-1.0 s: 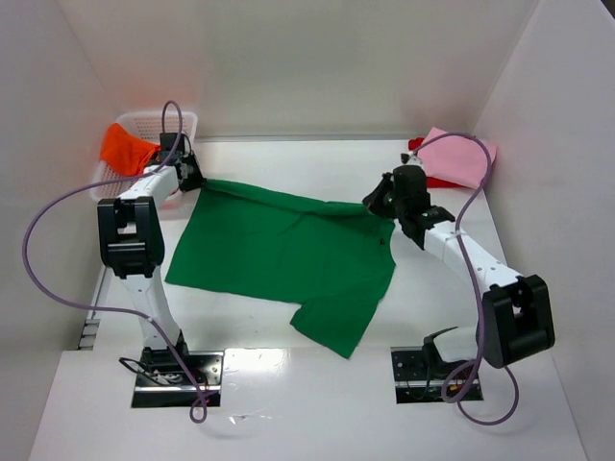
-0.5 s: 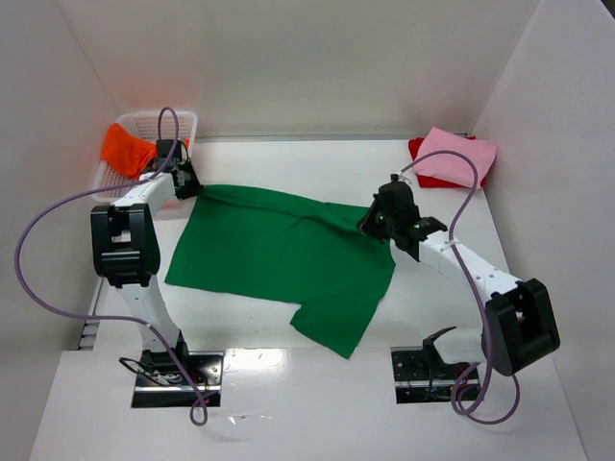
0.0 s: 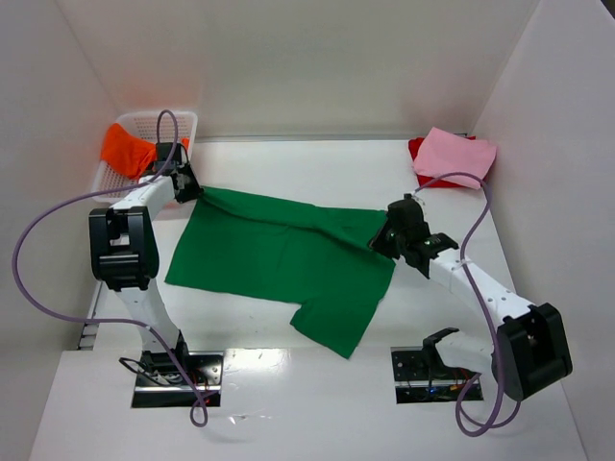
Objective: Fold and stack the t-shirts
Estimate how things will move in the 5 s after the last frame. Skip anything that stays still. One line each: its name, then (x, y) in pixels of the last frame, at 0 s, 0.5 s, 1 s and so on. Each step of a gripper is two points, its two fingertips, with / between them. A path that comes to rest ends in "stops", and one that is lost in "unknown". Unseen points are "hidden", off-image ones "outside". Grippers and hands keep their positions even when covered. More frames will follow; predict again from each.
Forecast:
green t-shirt: (289, 259) (289, 259) (289, 259) (289, 259) (289, 259) (292, 257) (302, 248) (304, 242) (306, 237) (313, 232) (313, 231)
left gripper: (204, 191)/(202, 194) (207, 191)/(202, 197) (212, 149)/(225, 174) (227, 139)/(246, 172) (231, 143)/(248, 177) (230, 154)/(242, 184) (233, 196)/(228, 201) (231, 188)/(227, 193) (234, 182)/(230, 188) (242, 175)/(233, 181) (248, 173)/(229, 180)
right gripper: (369, 245)/(373, 249) (359, 247)/(379, 258) (363, 225)/(382, 238) (363, 216)/(383, 229) (363, 217)/(378, 226) (363, 211)/(372, 219) (366, 195)/(375, 202) (361, 181)/(371, 188) (364, 177)/(373, 182) (376, 171)/(387, 177) (363, 172)/(381, 179)

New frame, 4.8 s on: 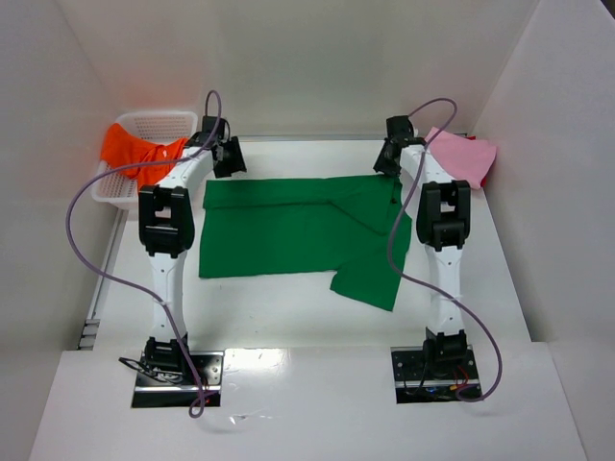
left gripper: (246, 170)/(229, 177) (251, 179)/(231, 185) (245, 188)/(230, 194) (243, 192)/(231, 197) (243, 192)/(232, 197) (244, 192)/(232, 196) (246, 190)/(232, 195) (236, 172)/(238, 193) (224, 159)/(244, 196) (216, 184)/(234, 220) (222, 219)/(210, 249)
right gripper: (374, 170)/(390, 177) (340, 176)/(363, 183) (339, 185)/(360, 192) (343, 192)/(355, 196) (346, 198)/(351, 200) (341, 202)/(347, 205) (331, 206)/(341, 209) (352, 214)/(372, 227) (376, 229)/(406, 253) (382, 258)/(412, 284) (387, 269)/(400, 282)

